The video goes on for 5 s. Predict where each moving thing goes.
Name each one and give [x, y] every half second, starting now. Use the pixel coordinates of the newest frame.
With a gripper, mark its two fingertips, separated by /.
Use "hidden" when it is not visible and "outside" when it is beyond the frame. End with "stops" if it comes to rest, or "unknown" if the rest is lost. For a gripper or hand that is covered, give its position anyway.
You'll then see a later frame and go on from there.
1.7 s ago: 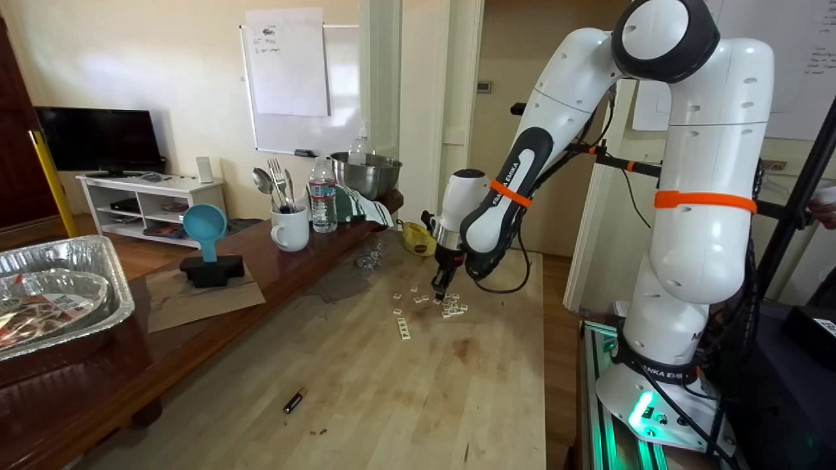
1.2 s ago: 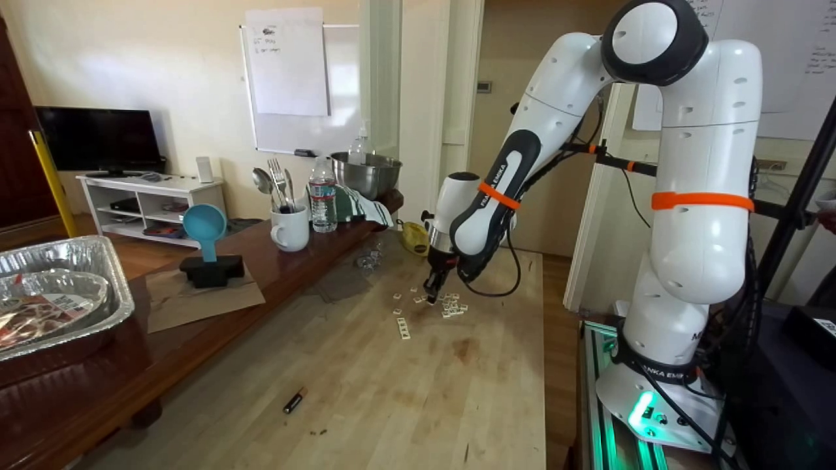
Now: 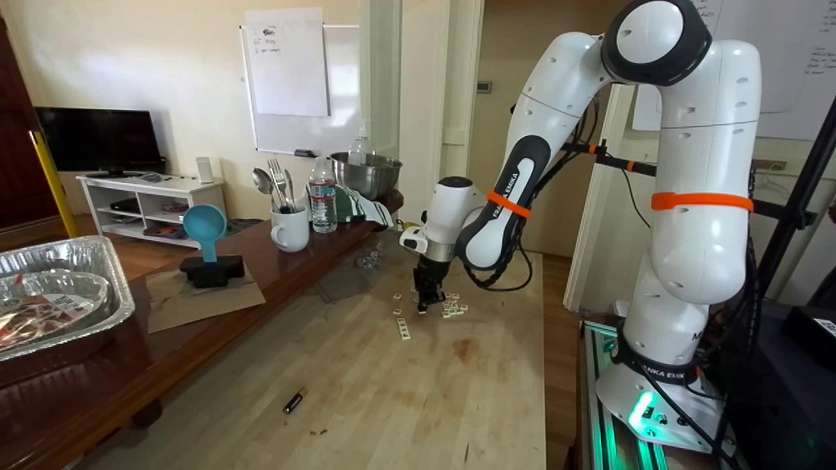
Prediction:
small white letter tile: [422, 312] [421, 312] [421, 312] [421, 312] [421, 312] [421, 312] [416, 312] [404, 313] [392, 314] [385, 315] [384, 316]
gripper: [421, 309]/[422, 310] [421, 311]/[421, 312] [420, 307]/[420, 307] [427, 306]/[427, 306] [422, 304]/[422, 304] [422, 308]/[422, 308] [419, 312]/[419, 312] [412, 311]/[412, 311] [395, 309]/[395, 309] [378, 312]/[378, 312] [376, 317]/[376, 317]

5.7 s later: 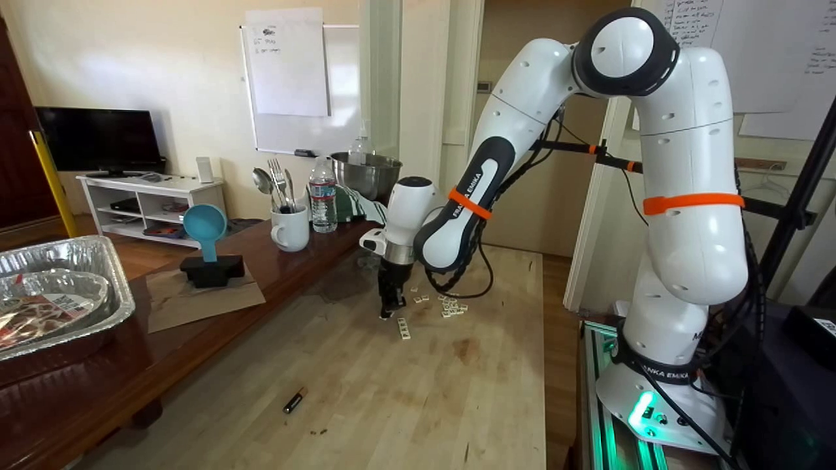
small white letter tile: [383, 317] [390, 313] [397, 308] [398, 311] stops
gripper: [385, 316]/[385, 316] [391, 310]/[391, 310] [398, 306]/[399, 306] stops

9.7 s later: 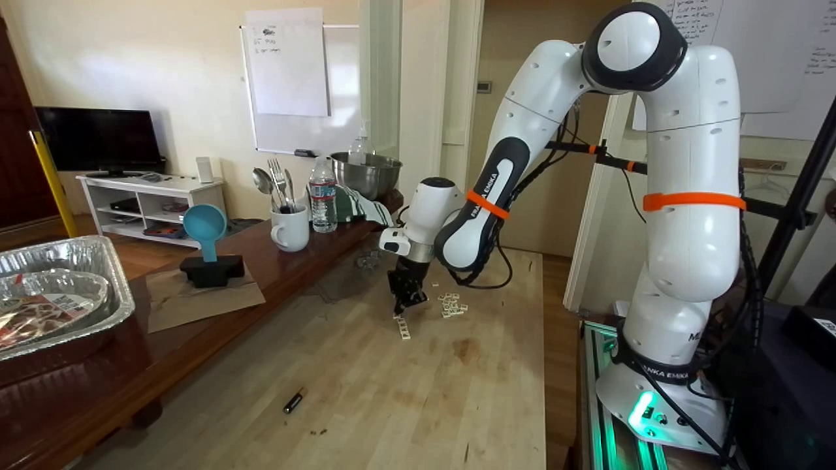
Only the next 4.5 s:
gripper: [398, 312]/[398, 312] [398, 312]/[398, 312] [398, 312]/[399, 312] [399, 312]/[400, 312] [400, 312]/[400, 312] [401, 312]/[401, 312] [402, 312]/[402, 312] [402, 310]/[403, 311] [398, 312]/[401, 316] [403, 306]/[414, 322]

